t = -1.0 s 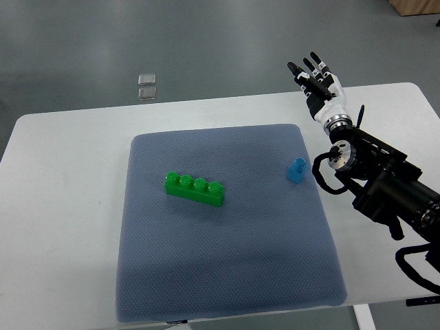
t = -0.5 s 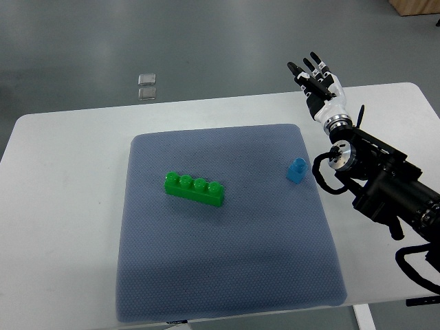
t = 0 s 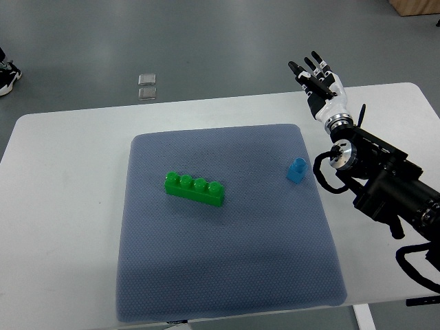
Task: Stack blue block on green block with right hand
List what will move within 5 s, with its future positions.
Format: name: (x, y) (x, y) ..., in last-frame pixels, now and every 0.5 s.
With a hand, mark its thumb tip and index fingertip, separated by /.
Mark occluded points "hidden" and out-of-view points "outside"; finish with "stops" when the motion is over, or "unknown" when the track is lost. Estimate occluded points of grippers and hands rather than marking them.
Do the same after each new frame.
small blue block: (297, 171) (297, 171) (297, 171) (297, 171) (297, 171) (297, 171) (297, 171) (297, 170) (296, 170) (296, 170) (279, 156)
white and black robot hand: (302, 74)/(290, 63) (304, 62)/(291, 52) (288, 93)/(271, 62) (298, 139)/(264, 107) (310, 169)/(266, 149) (314, 177)/(270, 158) (313, 179)/(273, 161) (307, 175)/(281, 165) (304, 173)/(283, 167) (302, 172)/(285, 168) (286, 157)/(268, 155)

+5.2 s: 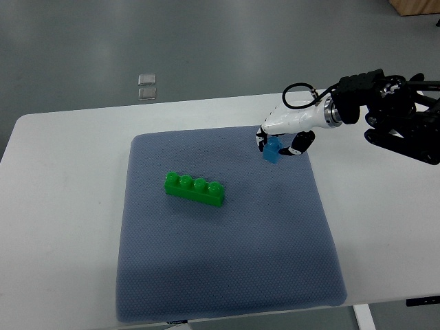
small blue block: (273, 150) (214, 162) (195, 176) (194, 178) (195, 178) stops
white and black robot hand: (280, 151)/(261, 149) (223, 162)/(203, 163) (203, 176)/(183, 178) (202, 178)/(182, 180) (203, 178)/(184, 180) (204, 178)/(185, 180) (205, 179)/(186, 181) (205, 181)/(186, 182) (210, 179)/(185, 176) (216, 174)/(185, 167) (207, 120)/(183, 98)

